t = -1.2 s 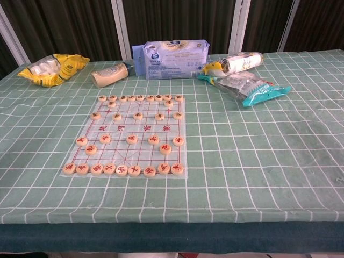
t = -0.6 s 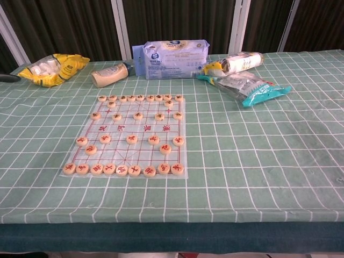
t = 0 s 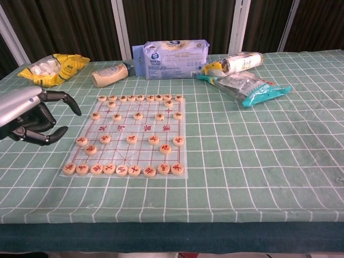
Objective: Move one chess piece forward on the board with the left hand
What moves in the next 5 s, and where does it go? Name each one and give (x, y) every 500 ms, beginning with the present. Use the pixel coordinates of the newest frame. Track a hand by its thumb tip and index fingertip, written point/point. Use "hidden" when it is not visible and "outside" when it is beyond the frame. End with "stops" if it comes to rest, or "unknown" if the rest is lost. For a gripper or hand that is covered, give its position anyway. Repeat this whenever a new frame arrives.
round wooden chess piece with red cannon character: (91, 150) (91, 150) (91, 150) (91, 150) (91, 150) (104, 144) (124, 141) (129, 145) stops
left robot hand: (67, 128)/(80, 114) (85, 140)/(97, 119) (89, 149)/(98, 135) (88, 155)/(95, 142) (88, 155)/(94, 144) (102, 150)/(106, 138) (123, 147)/(125, 135) (128, 151)/(130, 139) (126, 152)/(129, 141) (128, 147)/(135, 132) (77, 136)/(92, 107)

